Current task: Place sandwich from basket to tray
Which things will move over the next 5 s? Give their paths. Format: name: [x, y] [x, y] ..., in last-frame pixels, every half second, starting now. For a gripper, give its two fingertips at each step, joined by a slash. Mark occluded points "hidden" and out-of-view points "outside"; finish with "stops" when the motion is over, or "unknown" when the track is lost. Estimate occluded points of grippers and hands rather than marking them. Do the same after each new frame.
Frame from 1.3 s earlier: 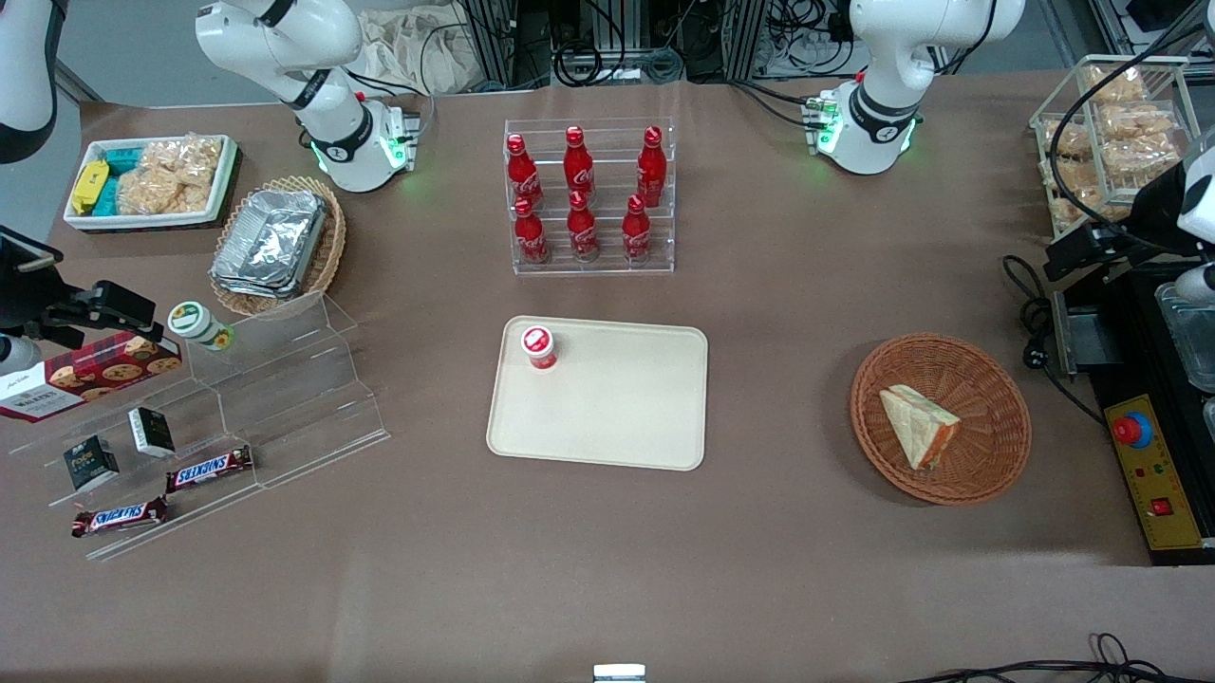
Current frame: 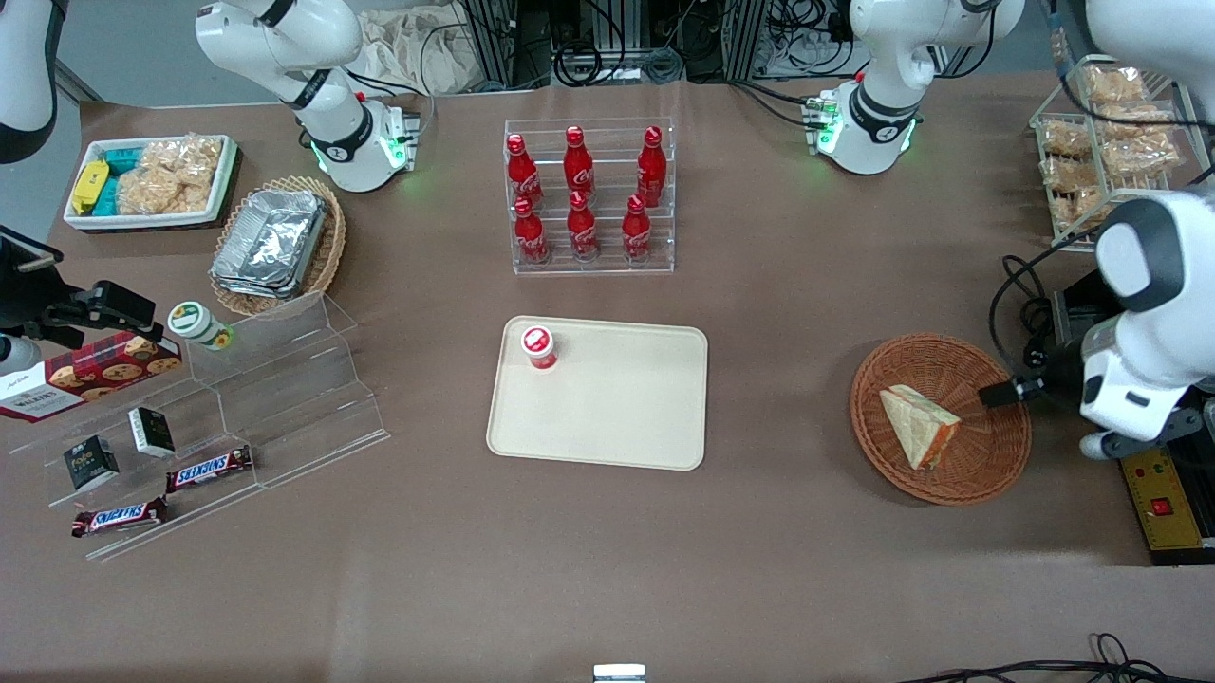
triangular wrapped sandwich: [919, 423] [919, 423] [919, 424] [920, 427] [955, 404] [982, 359] [916, 307] [781, 304] [705, 352] hidden hidden
gripper: [990, 407]/[1043, 389] [945, 448]/[991, 428] [917, 453]/[961, 435] [916, 446]/[935, 439] [961, 435]/[973, 432] [1005, 371]/[1021, 368] [928, 324]/[945, 320] [786, 329]/[798, 325] [706, 397]/[716, 393] [664, 402]/[672, 398] [662, 399]/[672, 395]

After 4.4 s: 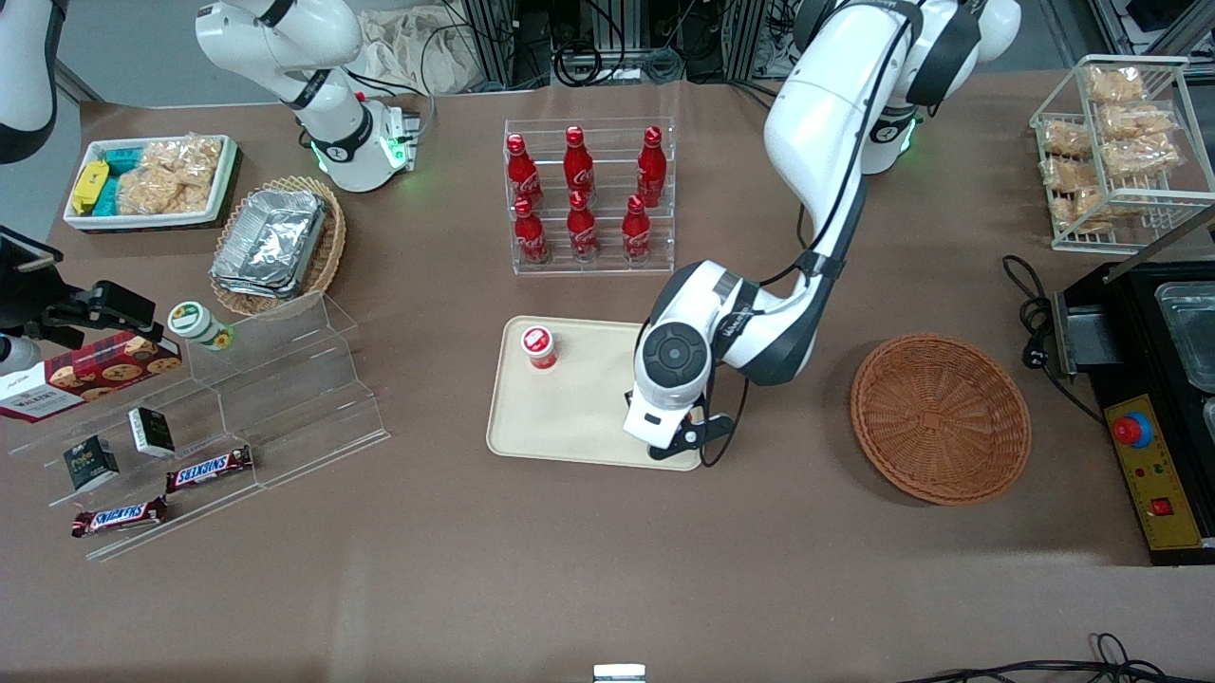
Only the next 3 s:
gripper: [665, 403]/[673, 399] [662, 398]/[672, 395] [644, 413]/[685, 394] [666, 433]/[715, 398] [799, 427]/[845, 380] [905, 425]/[959, 384] [1006, 384]/[1068, 358]

